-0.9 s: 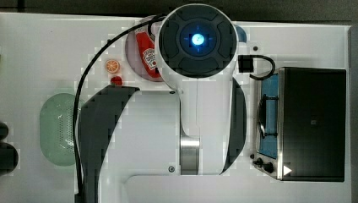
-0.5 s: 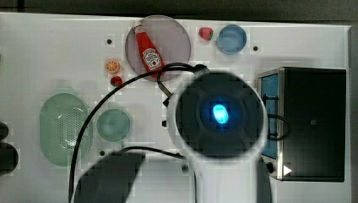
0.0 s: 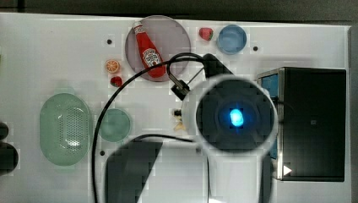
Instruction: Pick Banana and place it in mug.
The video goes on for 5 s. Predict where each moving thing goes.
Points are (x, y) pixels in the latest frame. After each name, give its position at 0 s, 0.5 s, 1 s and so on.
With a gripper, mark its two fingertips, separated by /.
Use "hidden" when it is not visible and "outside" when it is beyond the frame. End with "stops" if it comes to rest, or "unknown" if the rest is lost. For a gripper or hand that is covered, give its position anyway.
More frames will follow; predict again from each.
yellow peeled toy banana: (181, 123) hidden hidden hidden hidden hidden hidden hidden hidden (111, 128) hidden
gripper: (214, 124)/(186, 97) (205, 133)/(179, 123) (201, 118)/(176, 118) (197, 119)/(175, 125) (199, 125)/(180, 129) (199, 119)/(189, 121) (200, 120)/(189, 122) (199, 123)/(183, 126) (156, 125)/(141, 126) (123, 134)/(109, 135) (115, 130)/(103, 131)

